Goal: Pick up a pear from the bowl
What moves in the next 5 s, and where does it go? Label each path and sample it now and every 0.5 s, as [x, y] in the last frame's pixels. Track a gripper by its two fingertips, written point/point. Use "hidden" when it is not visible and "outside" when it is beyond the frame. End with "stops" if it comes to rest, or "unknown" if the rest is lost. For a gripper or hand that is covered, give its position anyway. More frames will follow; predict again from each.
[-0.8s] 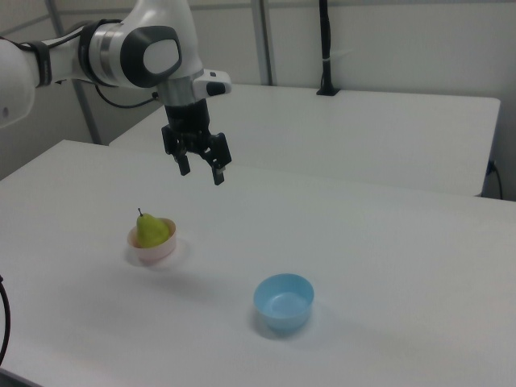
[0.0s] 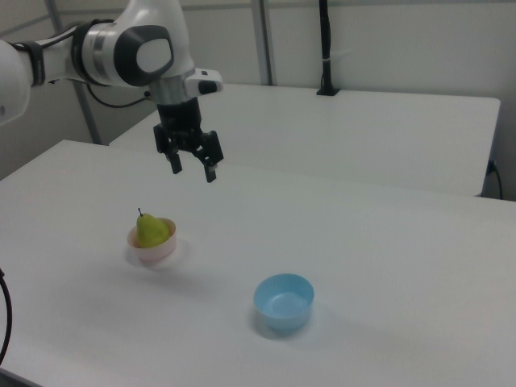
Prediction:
green pear: [152, 231] [152, 231] [152, 231] [151, 232] [148, 236] [146, 224] [152, 218] [177, 228] [203, 237] [218, 246] [218, 252]
gripper: [212, 181]/[181, 173] [171, 178]/[138, 175] [164, 203]/[133, 201] [164, 227]/[134, 226] [163, 232]/[143, 232] [163, 226]/[144, 226] [160, 206]/[141, 205] [210, 206]/[190, 204] [232, 229]/[211, 226] [235, 241]/[213, 238] [236, 212]/[205, 207]

